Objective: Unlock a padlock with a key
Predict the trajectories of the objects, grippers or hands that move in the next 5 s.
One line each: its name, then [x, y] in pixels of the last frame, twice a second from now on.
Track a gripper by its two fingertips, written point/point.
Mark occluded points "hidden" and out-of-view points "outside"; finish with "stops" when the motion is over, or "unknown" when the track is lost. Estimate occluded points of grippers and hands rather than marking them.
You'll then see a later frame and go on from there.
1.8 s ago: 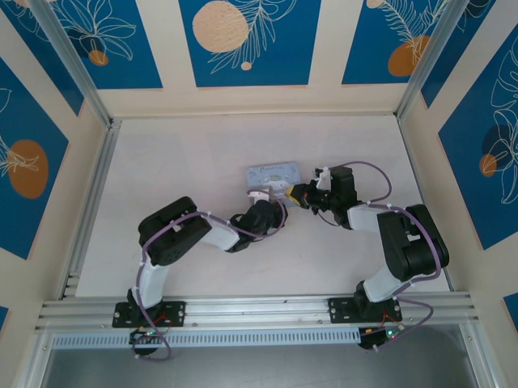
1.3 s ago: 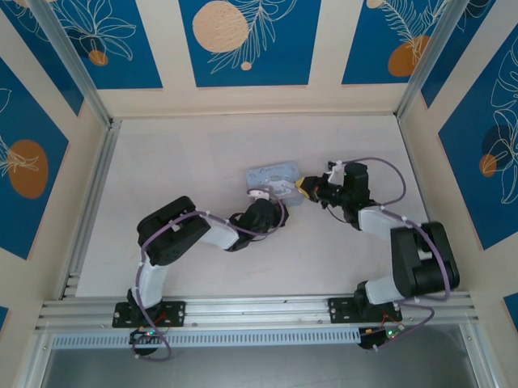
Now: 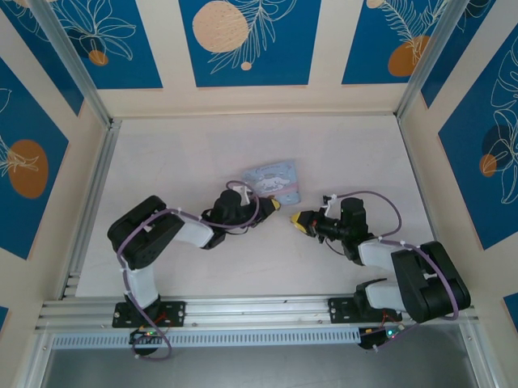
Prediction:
small blue padlock: [276, 204] [280, 200] [280, 200] [281, 200] [281, 200] [281, 200] [280, 199] [280, 196] stops
small silver keys on a ring: [282, 209] [286, 205] [286, 205] [287, 205] [287, 205] [287, 204] [286, 203] [285, 200] stops
robot's left gripper: [277, 202]/[278, 202] [281, 198]/[281, 197] [281, 198]/[282, 198] [281, 198]/[282, 198] [281, 198]/[282, 198] [281, 198]/[282, 198] [281, 198]/[281, 197] [281, 195]/[281, 194] stops
robot's right gripper: [296, 216]/[296, 216] [295, 209]/[295, 209] [298, 207]/[298, 207] [297, 205]/[297, 205] [295, 204]/[295, 204] [294, 205]/[294, 205] [294, 203]/[294, 203] [292, 199]/[292, 200] stops

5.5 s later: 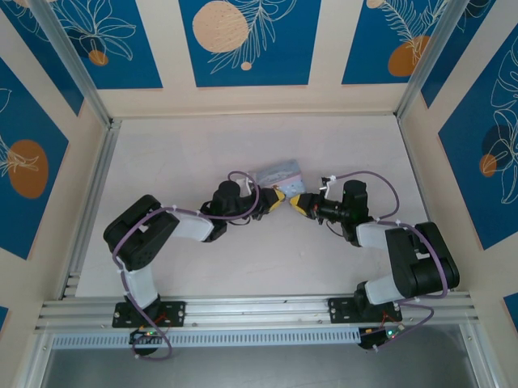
light blue tin box: [278, 182] [275, 180] [275, 181] [276, 182] [275, 184] [275, 187] [276, 189] [276, 188] [275, 188] [273, 195] [273, 196]
small silver keys on a ring: [288, 200] [286, 196] [286, 198] [287, 201] [287, 207] hidden hidden hidden hidden [276, 225] [277, 225]
robot's left gripper: [284, 195]/[284, 194] [282, 193]/[282, 192] [281, 191]/[282, 190] [281, 191]/[281, 191] [282, 201]/[283, 201] [281, 206]/[282, 206] [284, 207]/[284, 207] [284, 207]/[284, 207] [282, 206]/[282, 206] [274, 219]/[275, 218] [273, 220]/[274, 220]
robot's right gripper: [294, 198]/[294, 199] [290, 193]/[290, 193] [286, 192]/[286, 192] [284, 189]/[286, 195] [293, 196]/[302, 206] [286, 214]/[301, 213] [287, 216]/[298, 213] [288, 214]/[294, 212] [283, 211]/[297, 208] [284, 217]/[297, 217] [282, 231]/[294, 227]

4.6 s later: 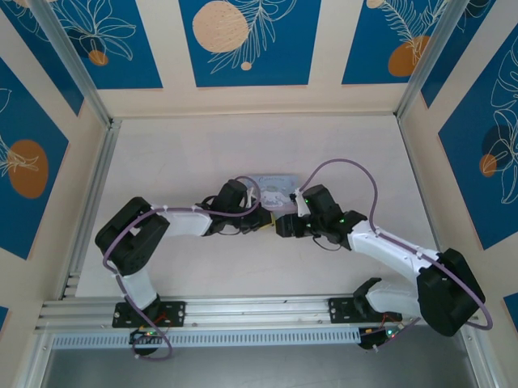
small silver keys on a ring: [276, 225] [277, 226] hidden hidden hidden hidden [278, 231] [274, 230] [270, 228] [264, 227] [261, 226]
robot's left gripper: [273, 220]/[274, 219] [273, 220]/[274, 220] [274, 219]/[275, 219] [274, 219]/[275, 219] [269, 224]/[277, 221] [252, 221]/[266, 216] [243, 215]/[260, 208] [242, 207]/[259, 199] [241, 206]/[258, 198] [239, 205]/[257, 197] [235, 199]/[254, 192]
robot's right gripper: [281, 223]/[294, 222] [283, 231]/[295, 227] [278, 225]/[285, 222] [277, 221]/[291, 219] [278, 219]/[293, 220] [276, 217]/[291, 221] [278, 209]/[290, 212] [279, 223]/[288, 225] [272, 218]/[279, 219] [270, 220]/[272, 220] [273, 223]/[279, 223]

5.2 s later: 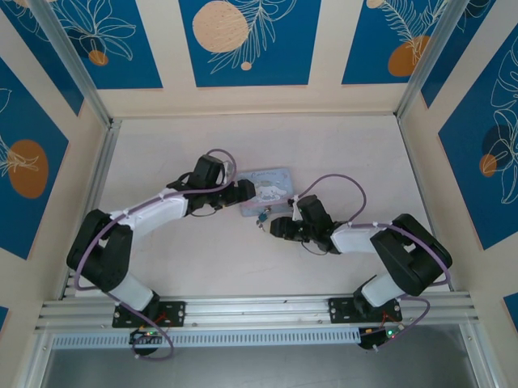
small blue padlock: [264, 216] [263, 215] [267, 215] [270, 216] [275, 216] [279, 216] [285, 216] [298, 216] [308, 220] [312, 227] [312, 227]
small silver keys on a ring: [261, 226] [260, 224] [263, 226] [266, 229] [269, 229] [271, 229] [276, 228] [289, 224] [298, 226] [300, 233] [300, 233]
robot's left gripper: [233, 196]/[253, 190] [230, 191]/[250, 186] [230, 193]/[250, 187] [230, 192]/[250, 187] [227, 194]/[248, 190] [232, 197]/[255, 196] [235, 196]/[257, 196] [237, 195]/[259, 194] [236, 193]/[260, 193] [209, 173]/[238, 173] [148, 178]/[180, 177]
robot's right gripper: [274, 225]/[283, 227] [265, 219]/[275, 222] [261, 212]/[269, 215] [271, 215]/[273, 216] [280, 218]/[282, 218] [283, 219]/[285, 219] [288, 214]/[290, 215] [305, 200]/[305, 201] [309, 219]/[315, 225] [323, 199]/[340, 218] [349, 167]/[377, 180]

